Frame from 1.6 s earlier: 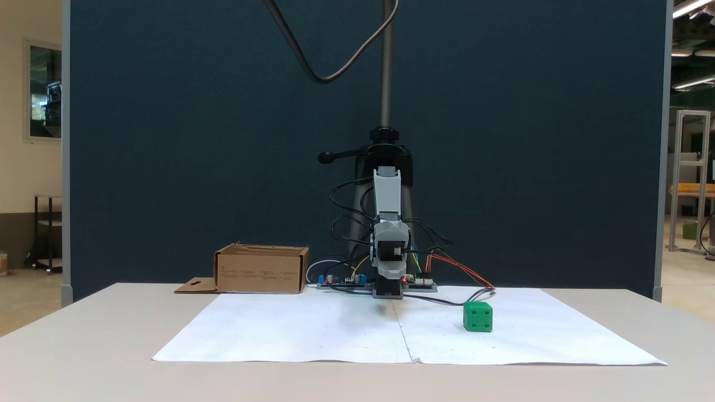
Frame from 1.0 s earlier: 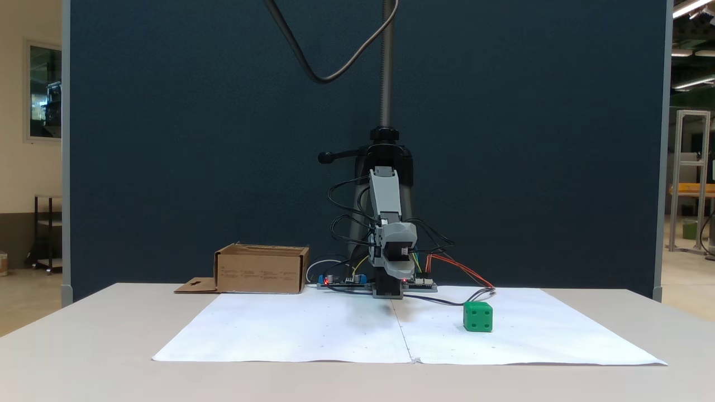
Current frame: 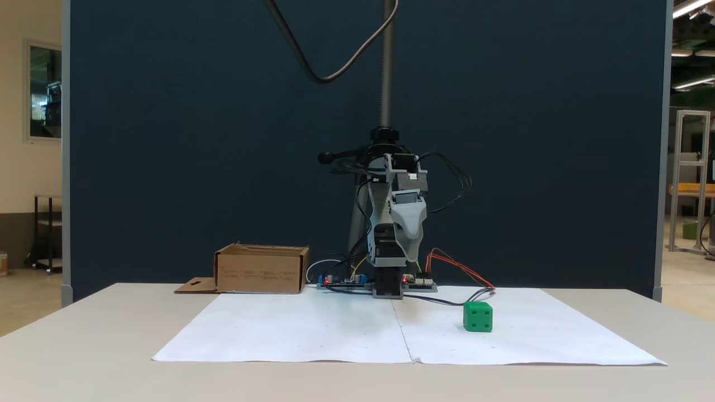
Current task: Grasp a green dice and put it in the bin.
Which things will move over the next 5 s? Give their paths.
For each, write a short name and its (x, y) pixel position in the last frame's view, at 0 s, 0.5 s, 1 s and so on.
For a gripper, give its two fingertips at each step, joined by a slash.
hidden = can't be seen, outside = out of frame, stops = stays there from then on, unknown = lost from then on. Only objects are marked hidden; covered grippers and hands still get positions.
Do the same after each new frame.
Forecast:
green dice: (478, 317) (478, 317) (478, 317) (478, 317) (478, 317) (478, 317) (478, 317) (478, 317) (478, 317) (478, 317) (477, 299)
gray robot gripper: (414, 237)/(412, 260) (445, 234)/(439, 253) (475, 232)/(466, 246) (487, 241)/(476, 249) (485, 258)/(475, 262) (482, 276)/(474, 275) (481, 293)/(475, 291) (479, 306)/(474, 301) (477, 316)/(473, 309) (477, 326)/(473, 317) (476, 308)/(473, 301)

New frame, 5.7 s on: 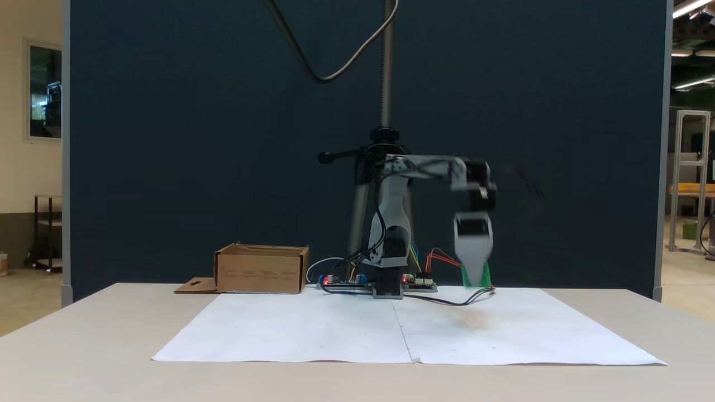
green dice: (476, 272) (456, 239) (351, 232) (273, 228) (259, 229) hidden hidden hidden hidden hidden hidden
gray robot gripper: (475, 283)/(473, 279) (454, 243)/(451, 247) (340, 233)/(355, 242) (259, 228)/(283, 239) (245, 228)/(271, 237) (252, 224)/(280, 236) (259, 216)/(291, 233) (291, 210)/(320, 232) (375, 211)/(384, 234) (385, 246)/(390, 266) (390, 281)/(392, 302)

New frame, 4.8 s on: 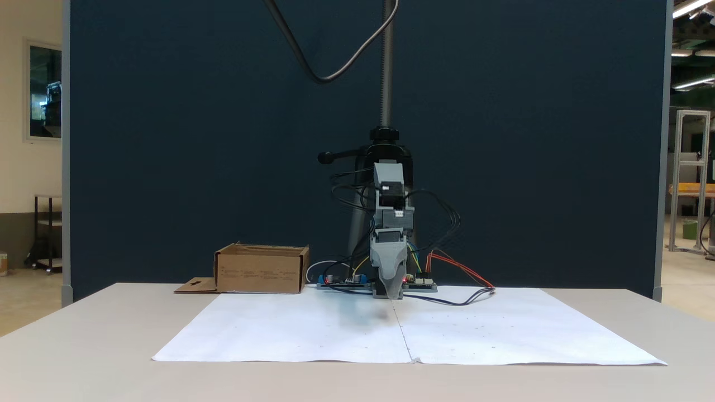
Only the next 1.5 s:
gray robot gripper: (390, 280)/(392, 297) (389, 281)/(391, 311) (390, 267)/(391, 302) (391, 242)/(392, 279)

